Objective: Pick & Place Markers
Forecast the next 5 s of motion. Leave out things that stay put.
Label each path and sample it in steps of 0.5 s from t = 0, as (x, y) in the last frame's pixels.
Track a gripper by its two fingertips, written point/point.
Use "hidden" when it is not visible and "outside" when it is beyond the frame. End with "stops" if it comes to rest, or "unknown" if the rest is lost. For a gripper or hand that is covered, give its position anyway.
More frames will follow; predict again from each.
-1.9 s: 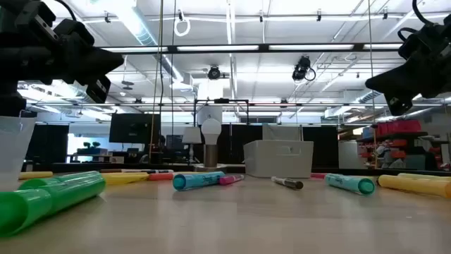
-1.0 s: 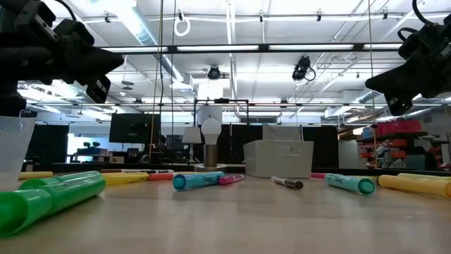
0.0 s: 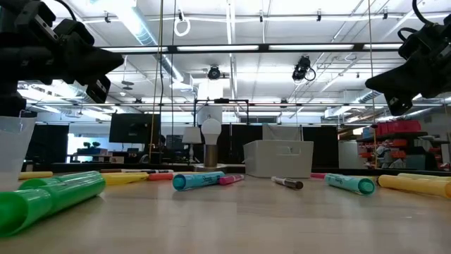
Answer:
teal highlighter: (350, 183) (350, 183) (350, 183) (350, 183) (350, 183) (350, 183) (351, 183) (354, 183) (352, 182) (341, 151) hidden
robot's right gripper: (367, 85)/(367, 86) (367, 81)/(366, 82) (374, 12)/(372, 14) (355, 12)/(353, 14) (327, 100)/(326, 110) (334, 142)/(346, 150) (334, 178)/(350, 180) (337, 188)/(348, 188) (337, 187)/(341, 187) (327, 152)/(330, 153) outside

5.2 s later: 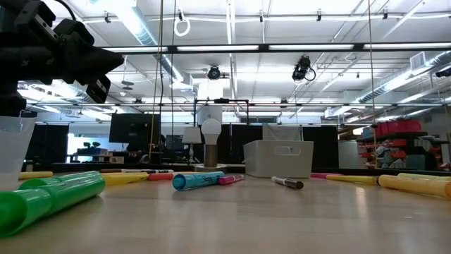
robot's left gripper: (124, 61)/(122, 58) (124, 61)/(122, 58) (124, 61)/(122, 58) (124, 61)/(122, 58) (124, 58)/(122, 55) (133, 41)/(132, 38) (159, 76)/(159, 75) (147, 120)/(152, 119) (131, 157)/(146, 157) (115, 180)/(126, 182) (118, 184)/(121, 184)
robot's right gripper: outside outside outside outside outside/(326, 9) (258, 98)/(261, 99) (250, 96)/(252, 98) (258, 84)/(259, 87) (263, 79)/(262, 82) (263, 78)/(262, 82) (261, 75)/(261, 79)

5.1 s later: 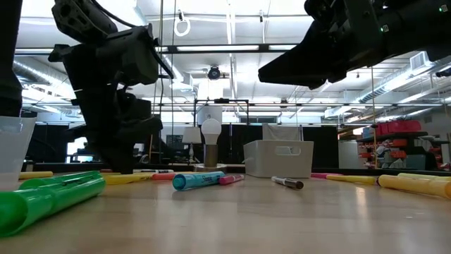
slim yellow pen: (127, 175) (135, 86) (105, 44) (37, 66) hidden hidden hidden hidden hidden hidden hidden
robot's left gripper: (119, 181)/(122, 182) (148, 118)/(150, 117) (107, 27)/(109, 23) outside outside outside outside (51, 69)/(63, 63) (164, 72)/(173, 70) (217, 119)/(224, 122) (205, 142)/(207, 143)
robot's right gripper: (261, 75)/(261, 79) (261, 74)/(261, 78) (261, 72)/(260, 76) (261, 71)/(260, 75) (261, 71)/(260, 75) (261, 71)/(260, 75) (261, 72)/(261, 76) (262, 74)/(261, 78) (309, 80)/(309, 83) (303, 130)/(306, 136) (265, 152)/(278, 157)

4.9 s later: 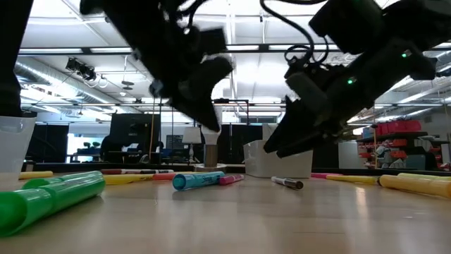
white marker with dark cap: (288, 183) (291, 182) (294, 181) (304, 168) (304, 126) (288, 123) hidden hidden hidden hidden hidden
robot's left gripper: (213, 132)/(217, 133) (204, 140)/(204, 140) (204, 144)/(205, 145) (203, 144)/(203, 144) (195, 132)/(199, 134) (198, 130)/(204, 133) (198, 129)/(204, 132) (198, 129)/(204, 132) (198, 131)/(203, 134) (198, 131)/(204, 133) (188, 151)/(196, 152)
robot's right gripper: (267, 150)/(279, 155) (272, 183)/(285, 184) (289, 198)/(293, 196) (292, 188)/(293, 187) (296, 115)/(297, 116) (274, 117)/(275, 117) (263, 150)/(265, 151) (269, 164)/(271, 165) (264, 156)/(273, 159) (261, 102)/(266, 105) (310, 87)/(306, 93)

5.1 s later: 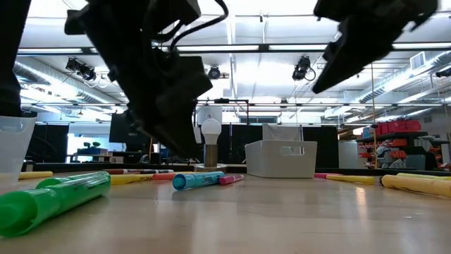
blue highlighter: (199, 181) (199, 181) (197, 178) (207, 156) (259, 67) (277, 30) (278, 24) (307, 15) hidden hidden hidden
pink-capped marker: (232, 179) (232, 179) (260, 180) (295, 180) (328, 179) (342, 179) stops
yellow highlighter: (352, 179) (352, 179) (352, 179) (352, 179) (354, 179) (364, 179) stops
robot's left gripper: (186, 158)/(195, 158) (182, 177)/(199, 172) (174, 195)/(180, 195) (175, 156)/(179, 155) (243, 69)/(247, 64) (256, 47)/(260, 40) (256, 49)/(262, 39) (248, 68)/(261, 47) (246, 71)/(259, 52) stops
robot's right gripper: (321, 88)/(316, 93) (330, 87)/(326, 90) (328, 85)/(324, 88) (326, 96)/(322, 98) (310, 64)/(303, 82) (291, 9)/(282, 33) (289, 12)/(286, 19) (313, 1)/(311, 8) outside outside outside

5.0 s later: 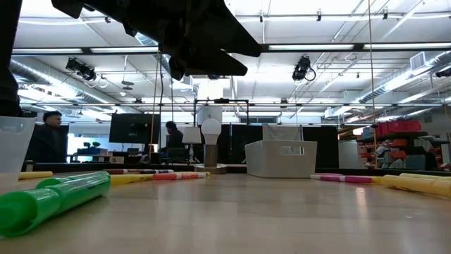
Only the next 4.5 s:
pink-capped marker: (342, 179) (342, 179) (342, 179) (342, 179) (342, 179) (341, 179) (338, 179) (335, 179) (332, 179) (329, 179)
robot's right gripper: outside outside outside (379, 92)/(376, 96) (368, 161)/(373, 158) (367, 176)/(371, 174) (370, 179)/(373, 178) (382, 187)/(382, 186) (369, 160)/(369, 160) (359, 160)/(362, 161)

